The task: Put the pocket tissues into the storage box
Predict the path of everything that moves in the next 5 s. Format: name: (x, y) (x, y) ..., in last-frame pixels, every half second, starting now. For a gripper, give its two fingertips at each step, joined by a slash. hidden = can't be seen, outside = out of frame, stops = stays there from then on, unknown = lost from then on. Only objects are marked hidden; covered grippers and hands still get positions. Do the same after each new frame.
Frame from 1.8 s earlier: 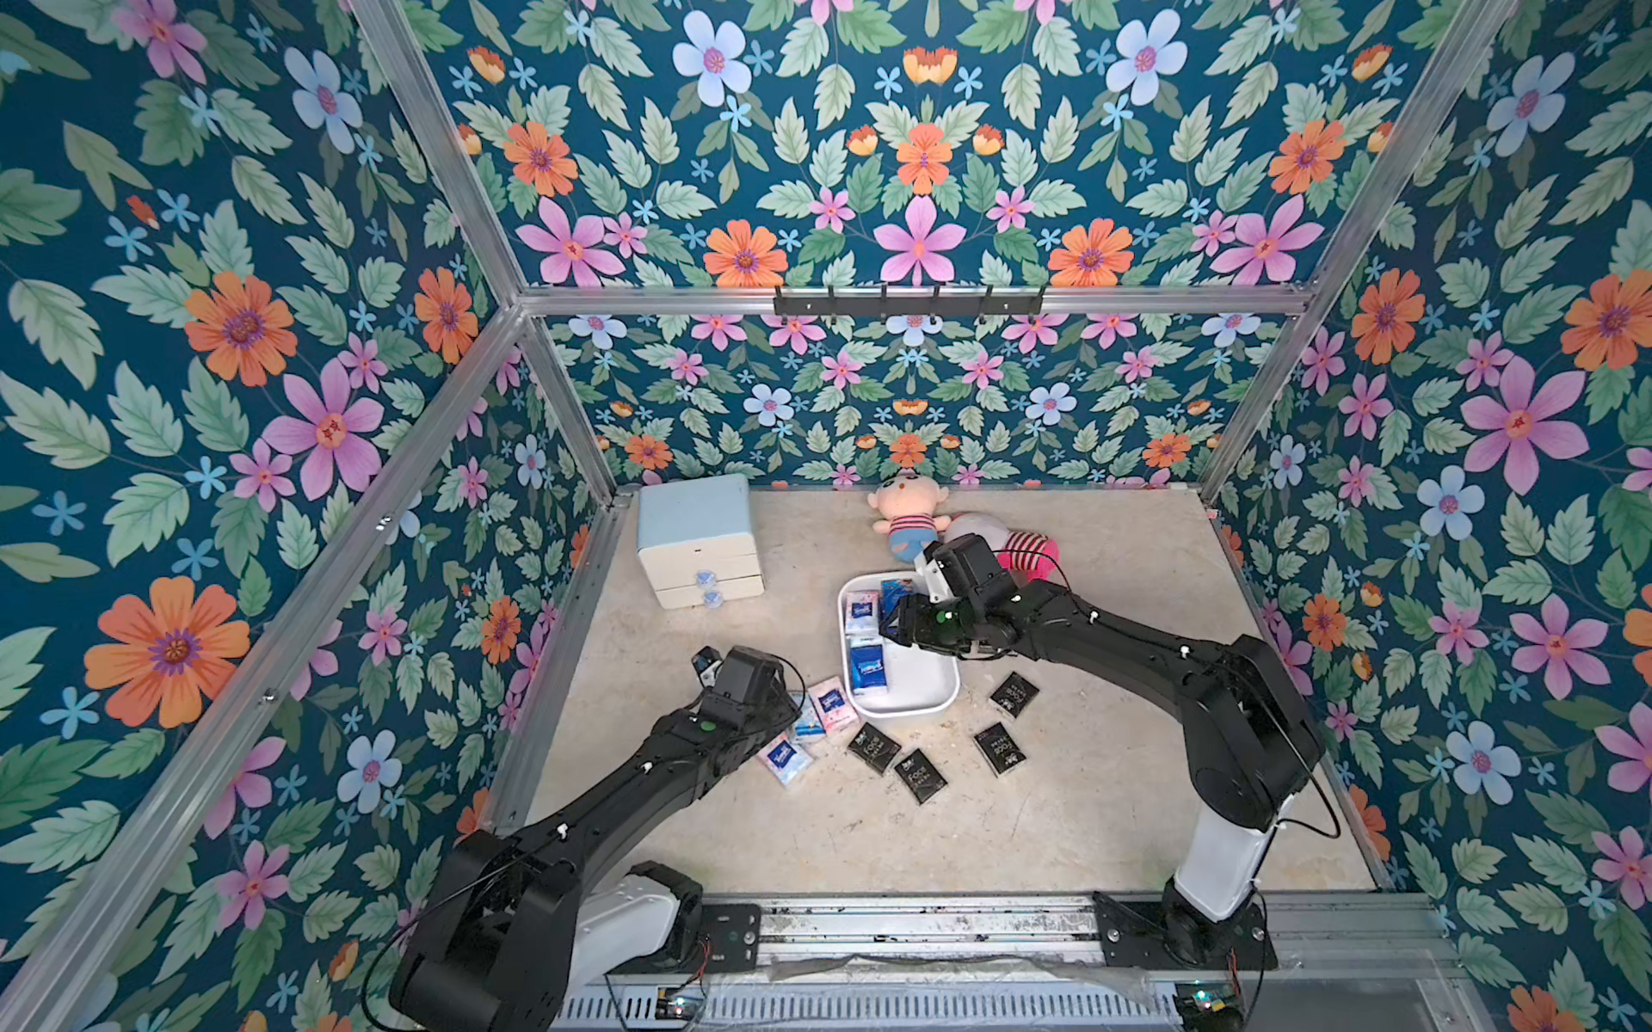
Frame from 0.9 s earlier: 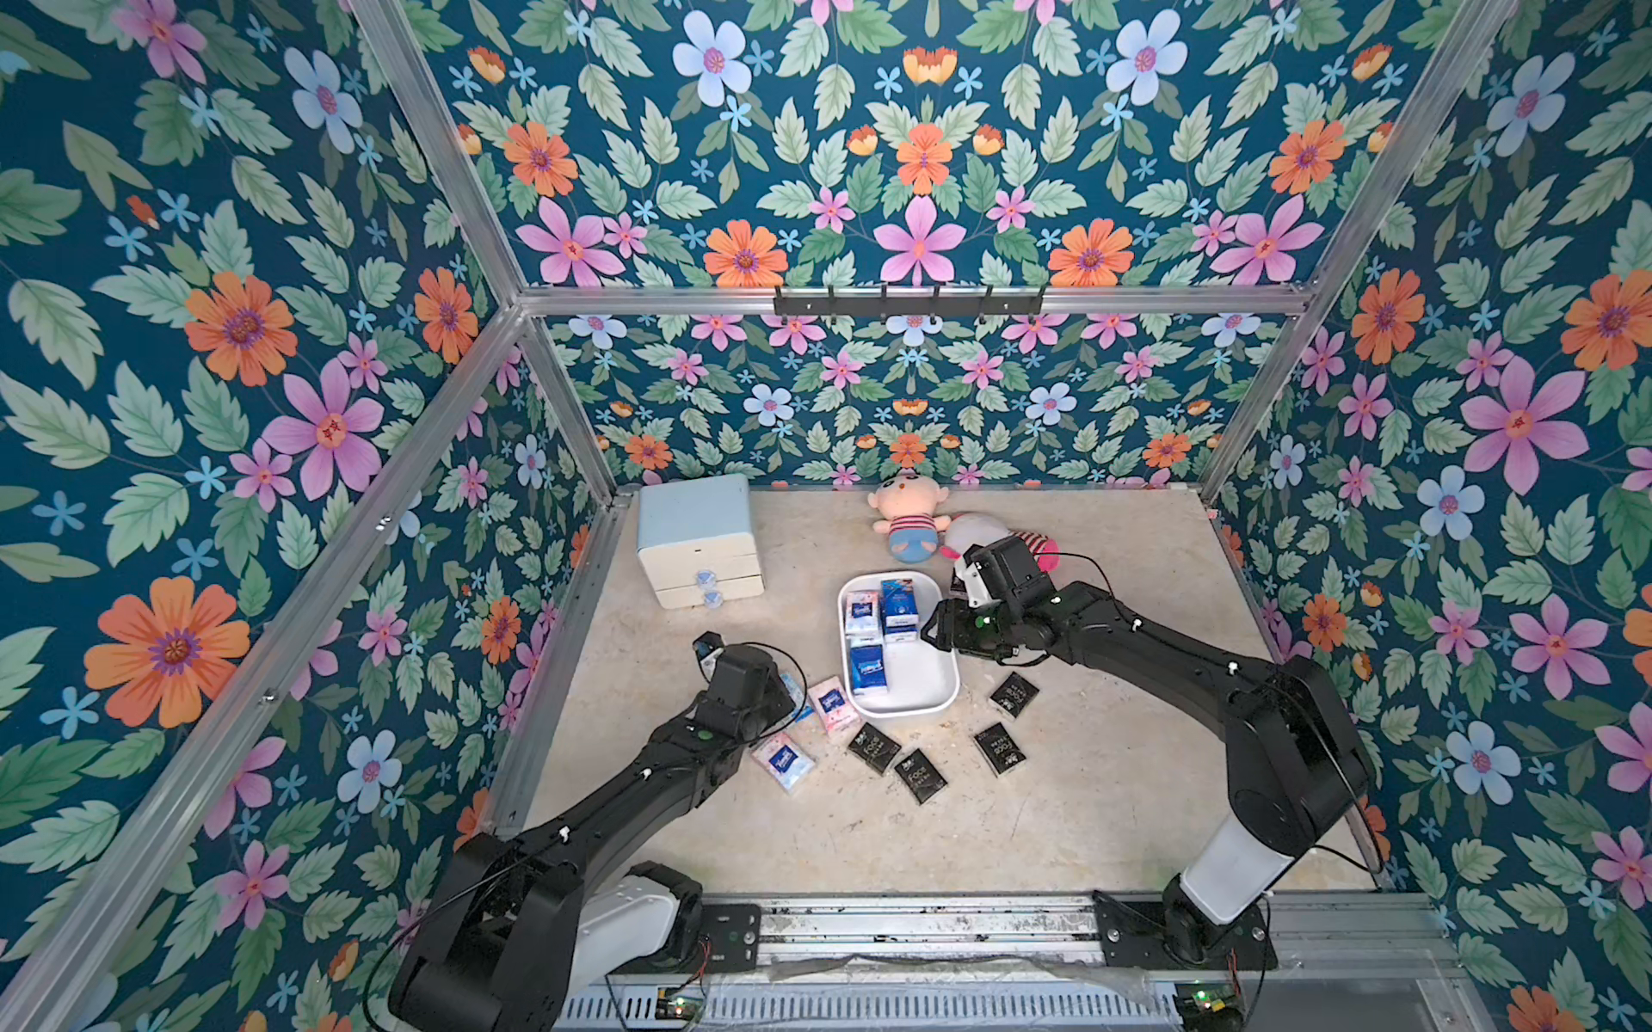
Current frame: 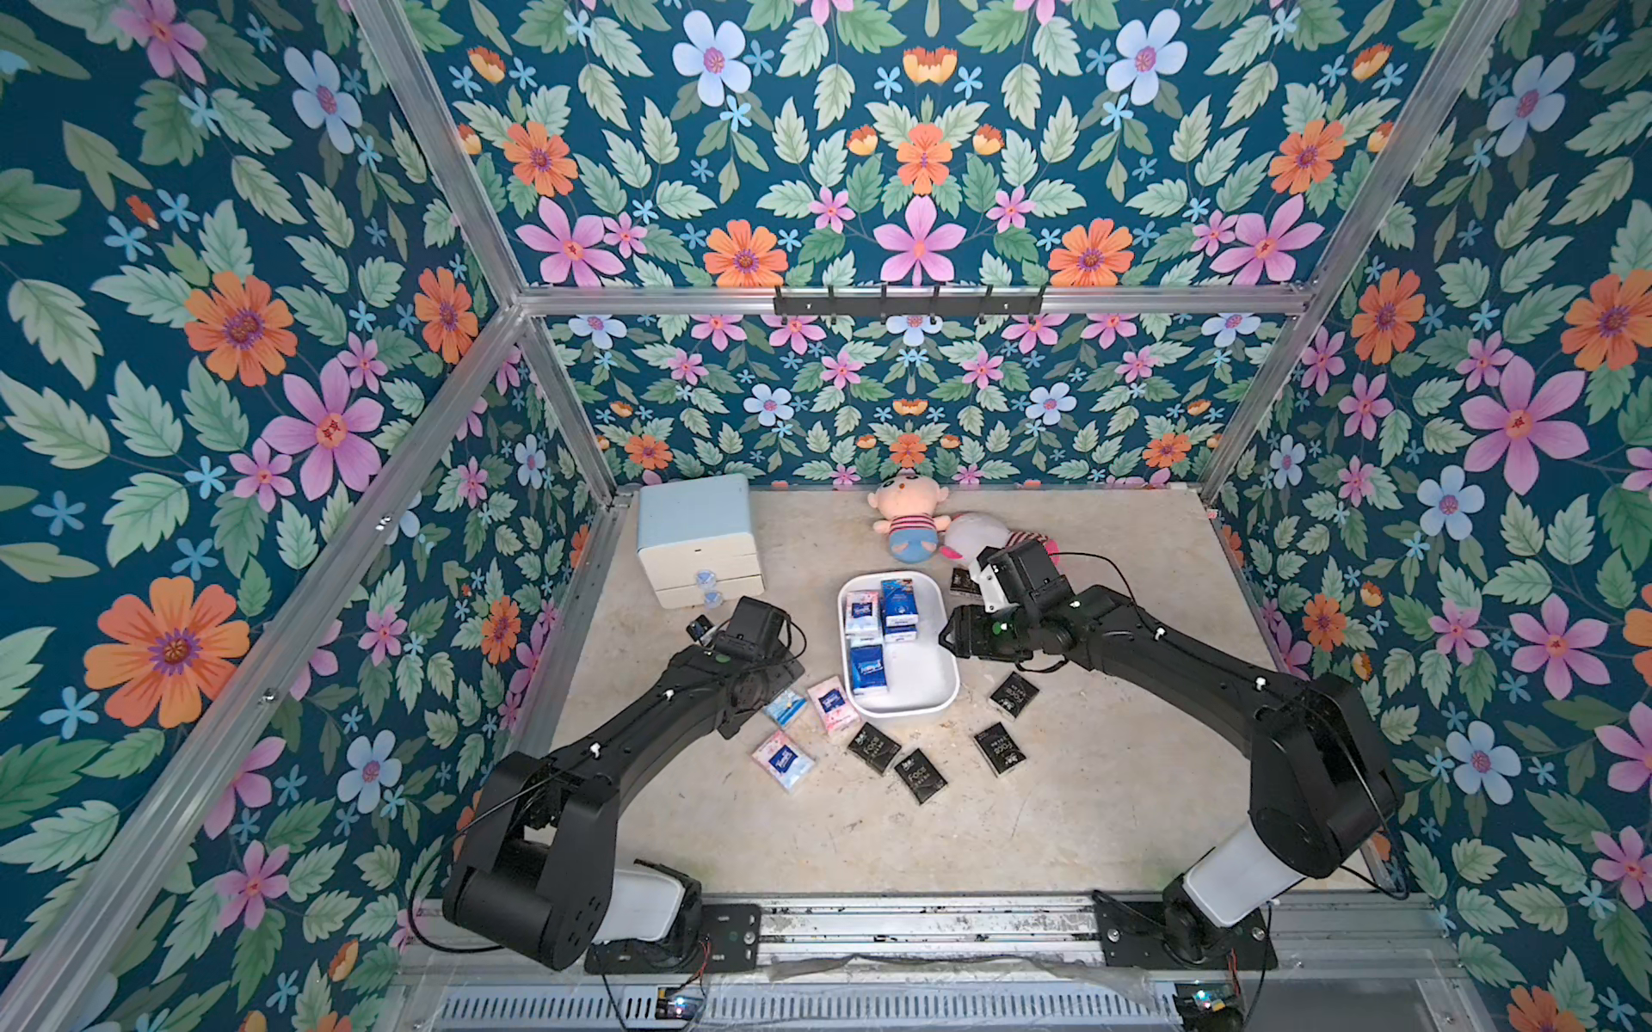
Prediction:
light blue tissue pack: (785, 702) (787, 704) (785, 702) hidden (875, 655) (872, 660) (852, 653) stops
left gripper: (772, 686)/(798, 691) (772, 702)/(805, 686) (773, 701)/(807, 683) (833, 653)/(864, 640) (862, 655)/(896, 648) (860, 660)/(896, 655) (847, 658)/(885, 660) (844, 651)/(885, 647) (804, 715)/(836, 708) (782, 763)/(815, 746) (778, 767)/(810, 749)

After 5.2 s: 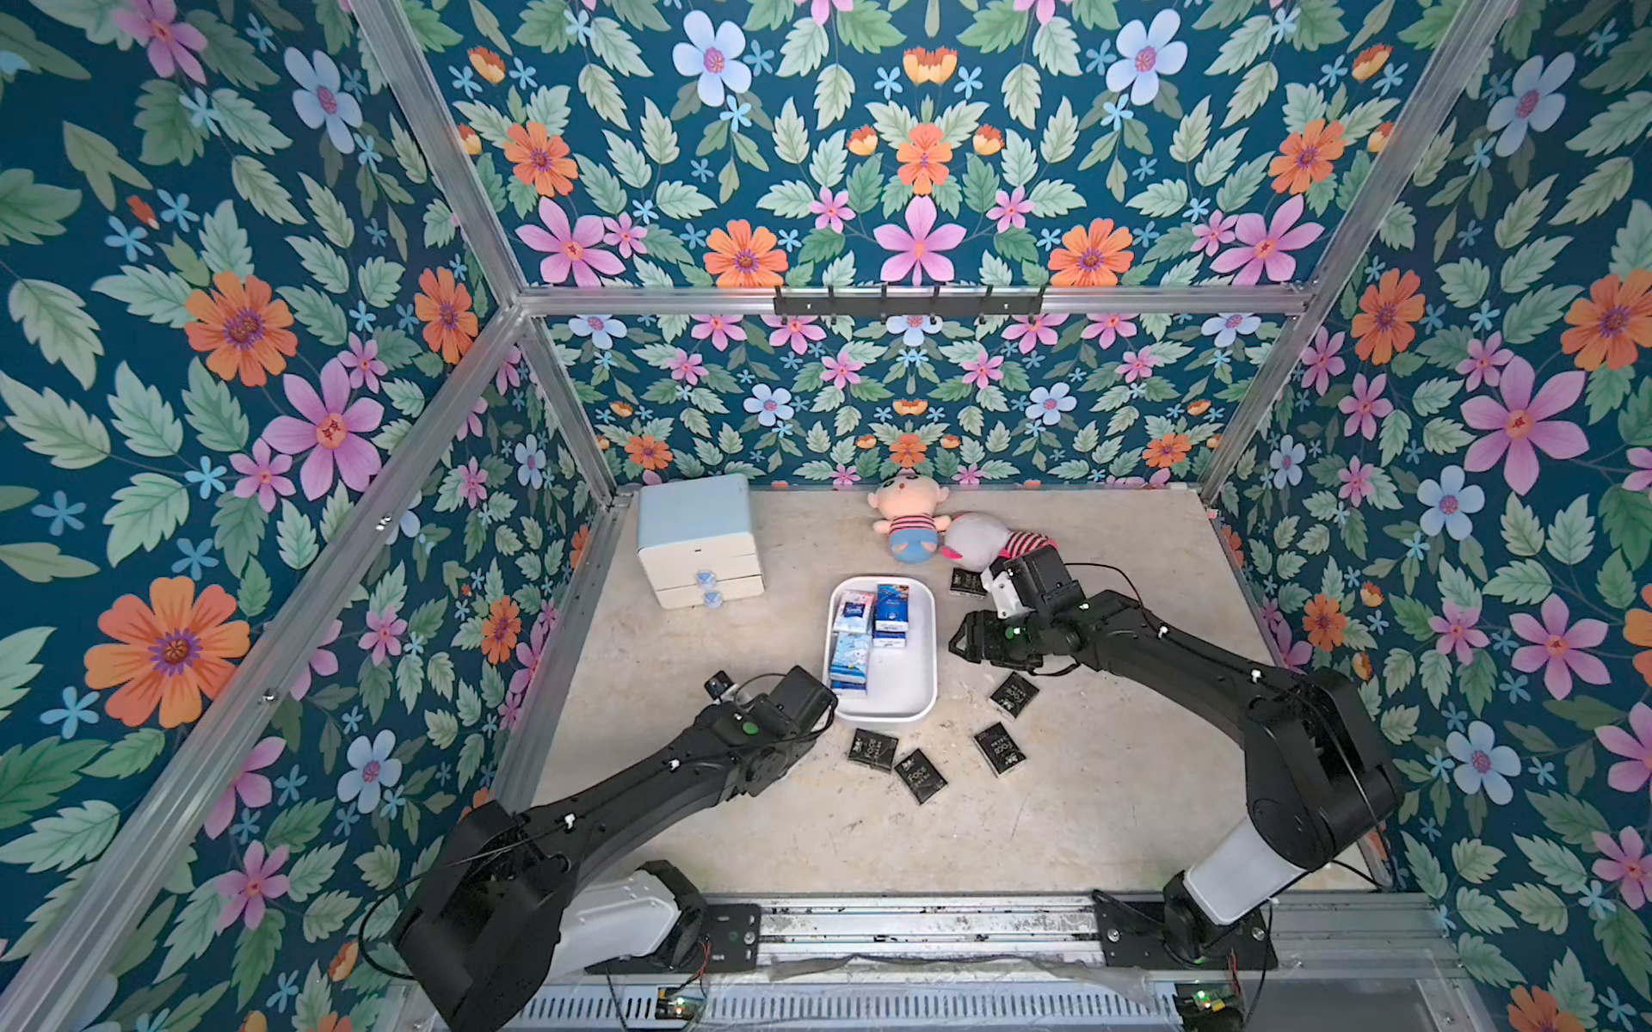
left gripper: (777, 766)/(808, 748) (826, 680)/(855, 671) (872, 654)/(904, 649) (882, 662)/(918, 663) (881, 661)/(921, 663) (874, 651)/(915, 652) (867, 640)/(906, 637) (806, 684)/(839, 677) (794, 710)/(828, 699) stops

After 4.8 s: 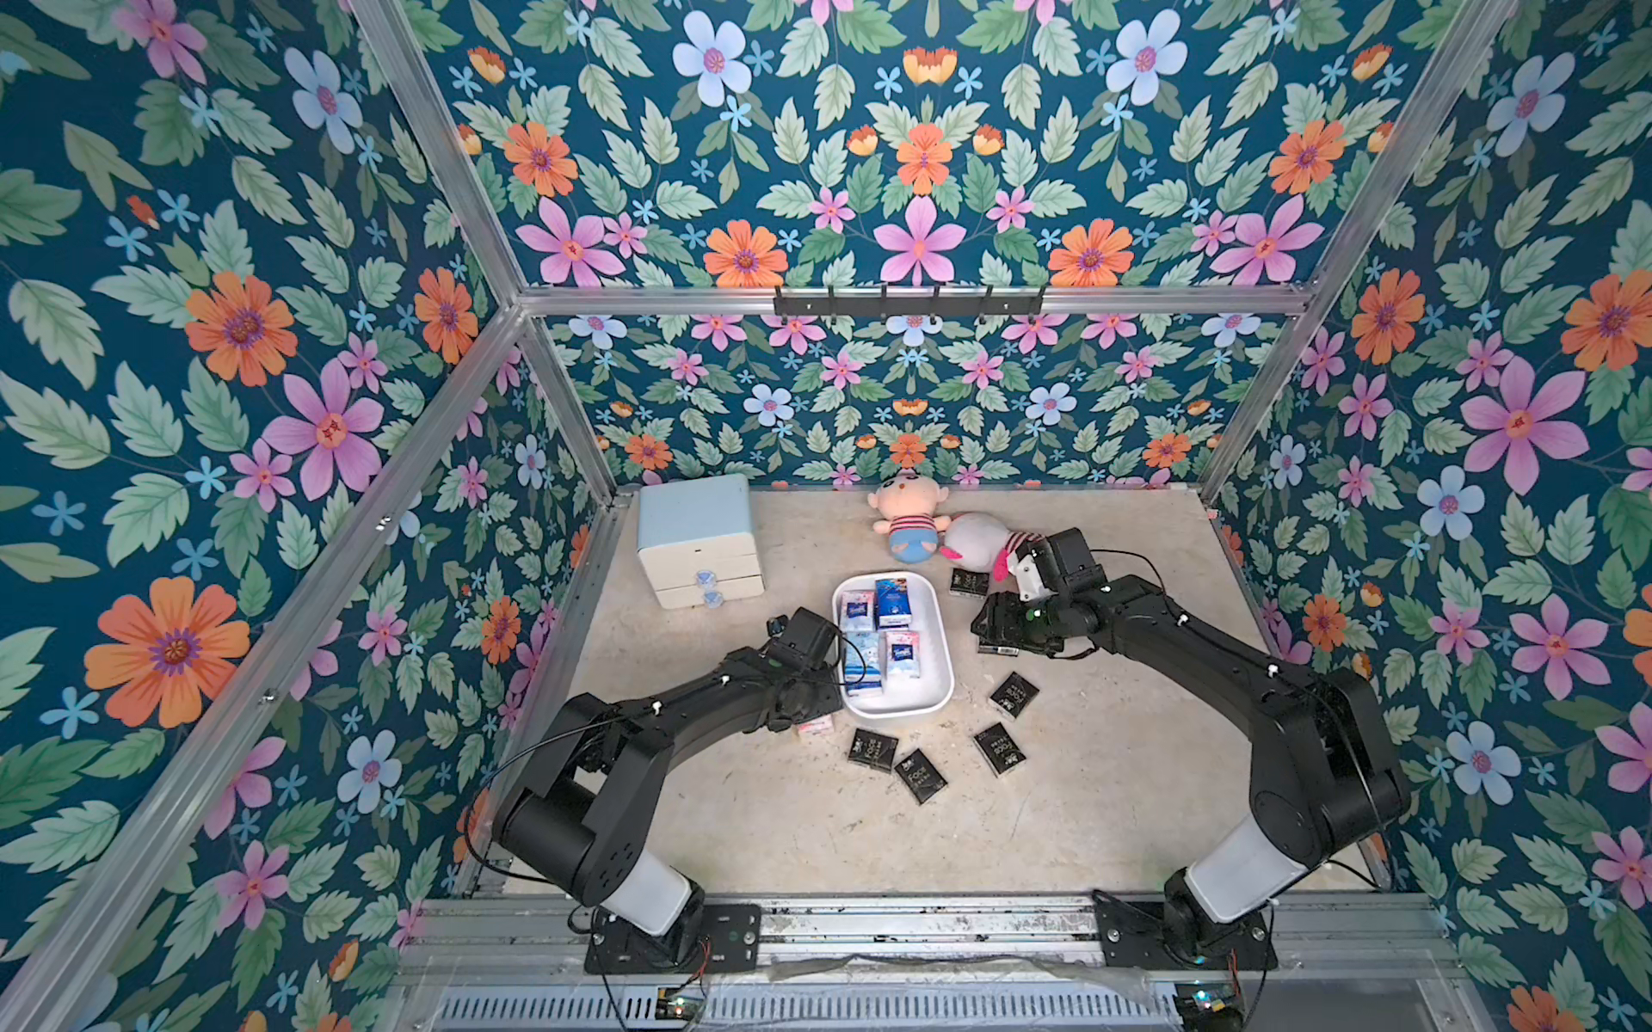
white storage box: (893, 645) (893, 645) (893, 645) (893, 645) (893, 645) (893, 645) (893, 645) (874, 654) (855, 664) (836, 673) (836, 673)
light blue tissue pack: (860, 650) (860, 650) (860, 650) (860, 650) (860, 650) (860, 650) (860, 650) (841, 660) (822, 671) (803, 681) (803, 681)
pale pink tissue pack: (903, 655) (903, 655) (903, 655) (903, 655) (903, 655) (903, 655) (903, 655) (885, 664) (866, 673) (847, 681) (847, 681)
pink tissue pack: (813, 712) (805, 686) (872, 658) (903, 658) (903, 658) (898, 653) (898, 650) (879, 659) (860, 667) (842, 676) (842, 676)
left gripper: (800, 717)/(836, 707) (795, 691)/(831, 681) (859, 655)/(893, 645) (891, 653)/(927, 645) (888, 658)/(929, 653) (883, 630)/(921, 622) (772, 650)/(800, 637) (764, 654)/(792, 643) (756, 657)/(783, 649) (749, 660)/(774, 655) (743, 673)/(769, 676)
right gripper: (973, 617)/(981, 637) (973, 617)/(981, 637) (973, 617)/(981, 637) (976, 617)/(983, 637) (976, 617)/(983, 637) (955, 617)/(963, 635) (934, 614)/(942, 632) (933, 605)/(940, 624) (931, 597)/(939, 615) (929, 588)/(937, 606) (991, 575)/(996, 596)

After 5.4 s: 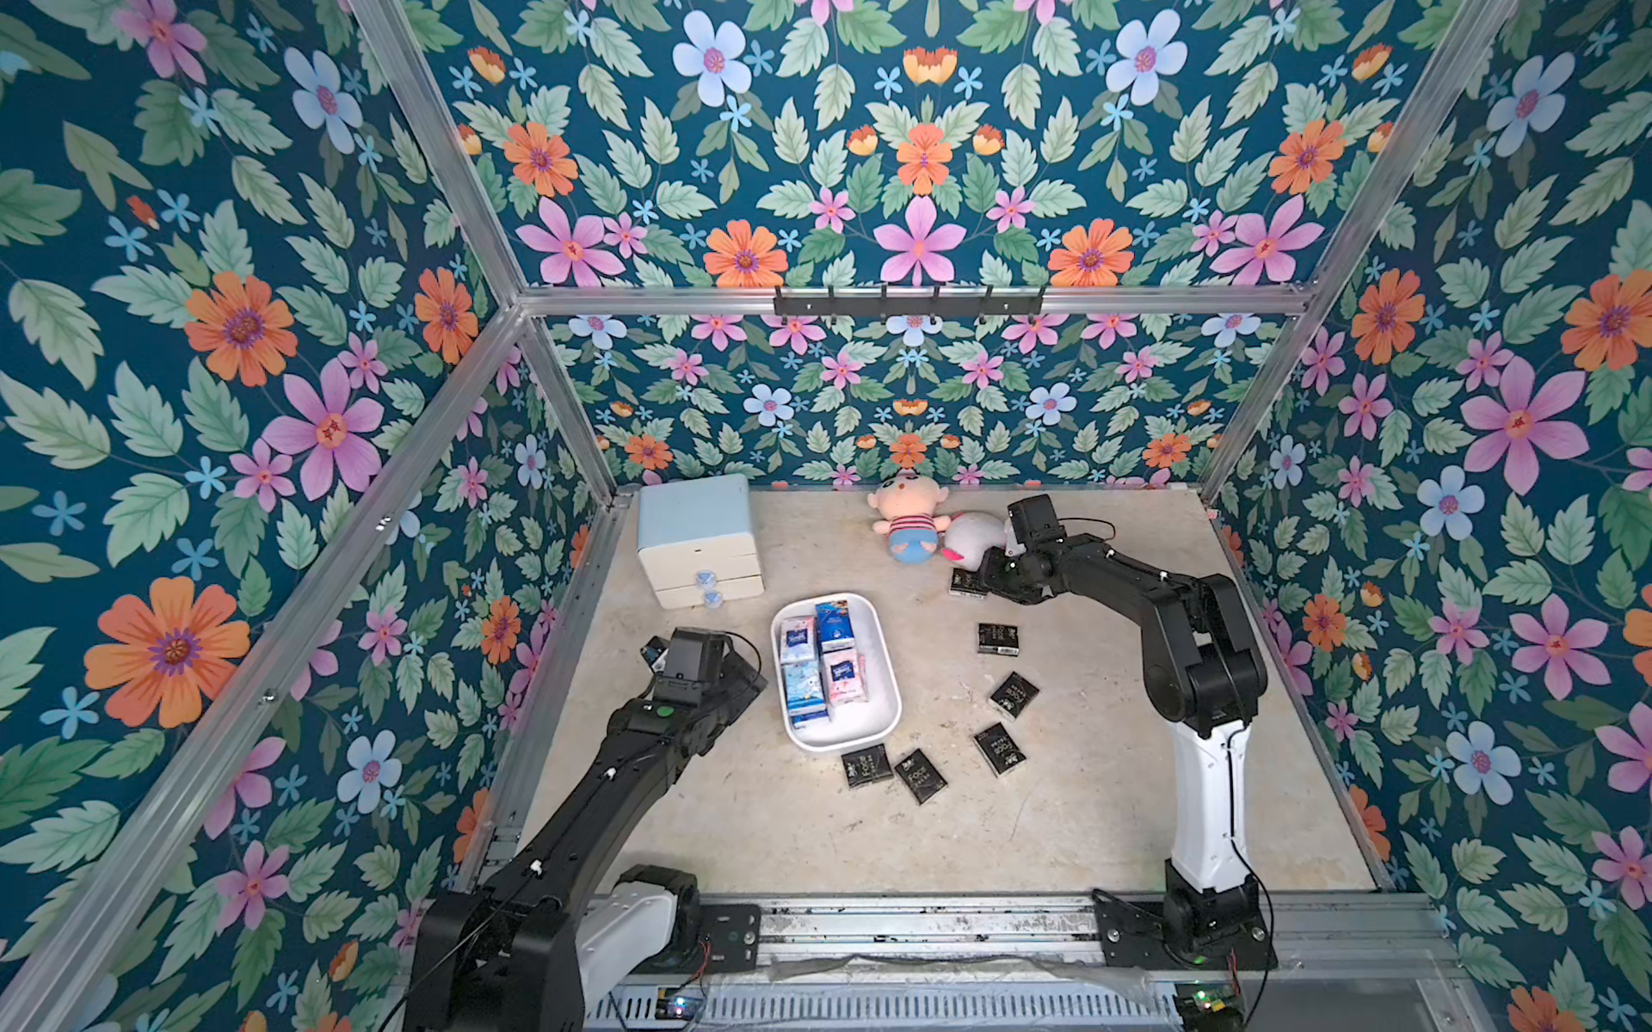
black tissue pack: (968, 580) (968, 580) (966, 595) (971, 602) (986, 599) (986, 599) (983, 600) (969, 600) (914, 599) (864, 609) (863, 614)
right gripper: (981, 568)/(986, 591) (983, 568)/(989, 591) (983, 584)/(987, 605) (990, 593)/(993, 614) (1006, 591)/(1009, 614) (1006, 592)/(1009, 614) (1002, 593)/(1005, 614) (986, 592)/(989, 612) (925, 588)/(928, 609) (870, 597)/(875, 617) (858, 601)/(869, 621)

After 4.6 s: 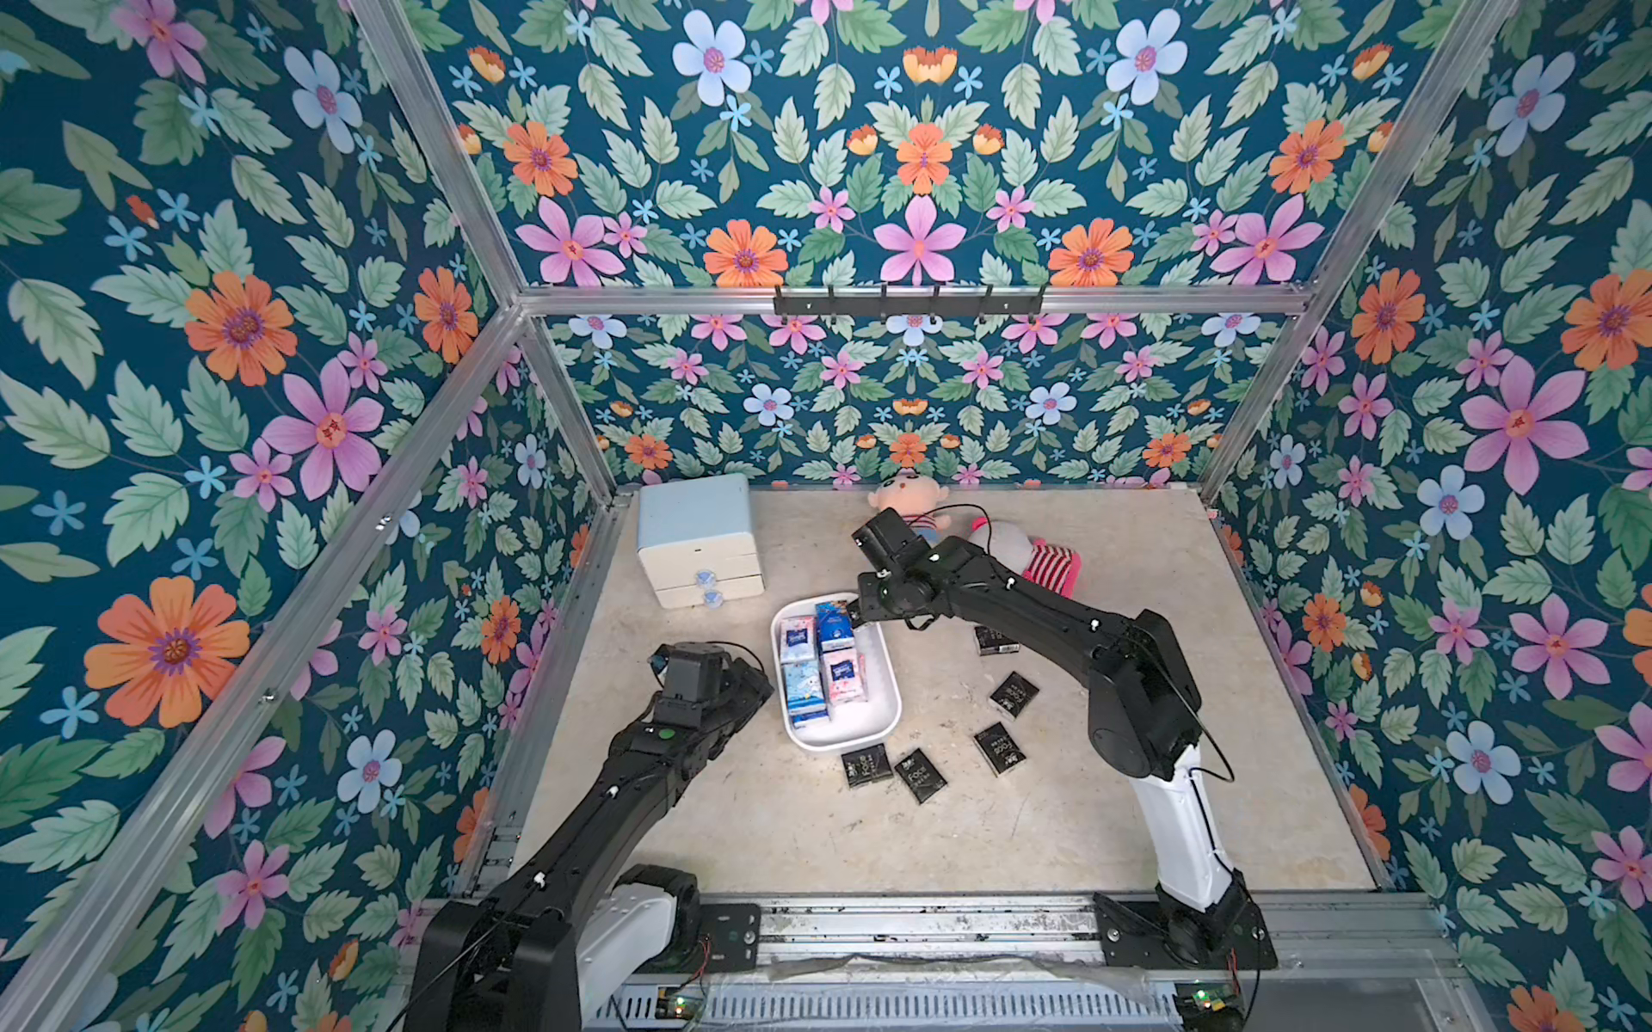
white storage box: (836, 673) (839, 671) (839, 671) (839, 671) (839, 671) (865, 655) stops
light blue tissue pack: (803, 681) (805, 679) (805, 679) (805, 679) (808, 679) (836, 671) stops
pale pink tissue pack: (847, 681) (849, 681) (849, 681) (849, 681) (849, 681) (878, 666) stops
pink tissue pack: (842, 676) (847, 673) (847, 673) (847, 673) (847, 673) (872, 660) stops
black tissue pack: (996, 637) (996, 637) (996, 637) (996, 637) (996, 637) (996, 637) (989, 634) (980, 627) (953, 615) (910, 616) (889, 622)
left gripper: (746, 676)/(772, 686) (749, 679)/(774, 689) (749, 679)/(774, 689) (756, 673)/(782, 684) (795, 658)/(818, 671) (829, 648)/(849, 663) (794, 655)/(815, 671) (776, 661)/(797, 676) (767, 659)/(788, 674) (754, 655)/(777, 670) (745, 657)/(768, 672)
right gripper: (860, 599)/(865, 619) (857, 601)/(870, 622) (842, 604)/(865, 627) (862, 591)/(870, 617) (978, 627)/(989, 648) (991, 627)/(1007, 648) (989, 621)/(1003, 642) (991, 614)/(1002, 635) (965, 604)/(976, 624) (910, 606)/(922, 624) (884, 610)/(899, 628)

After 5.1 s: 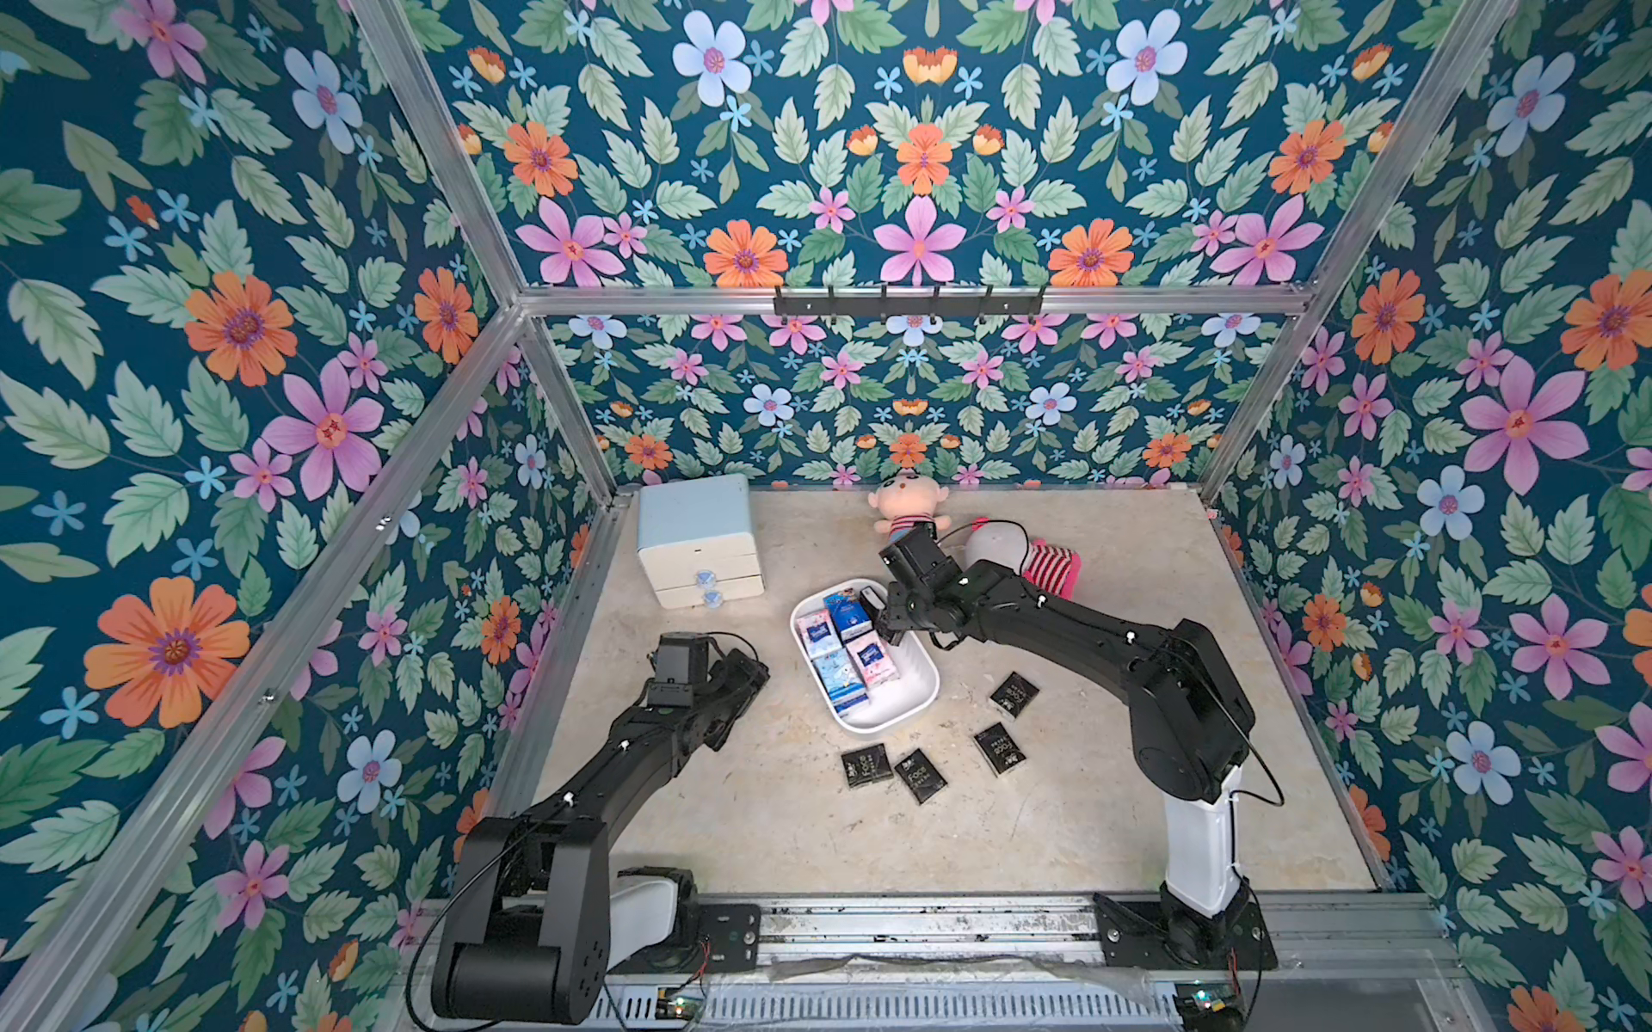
black tissue pack: (1014, 694) (1014, 694) (1014, 694) (1014, 694) (1014, 694) (1014, 694) (1014, 694) (1014, 694) (1014, 692) (1007, 678) (981, 637)
left gripper: (743, 658)/(767, 673) (748, 652)/(771, 667) (765, 650)/(790, 666) (765, 659)/(788, 678) (758, 666)/(779, 684) (754, 668)/(774, 686) (755, 668)/(776, 686) (777, 663)/(797, 681) stops
right gripper: (883, 611)/(898, 630) (905, 598)/(914, 623) (917, 605)/(927, 625) (883, 599)/(894, 620) (867, 601)/(879, 622) (880, 601)/(890, 622) (915, 608)/(922, 631) (993, 641)/(999, 662) (999, 676)/(1020, 696) (995, 670)/(1016, 686) (973, 624)/(986, 645)

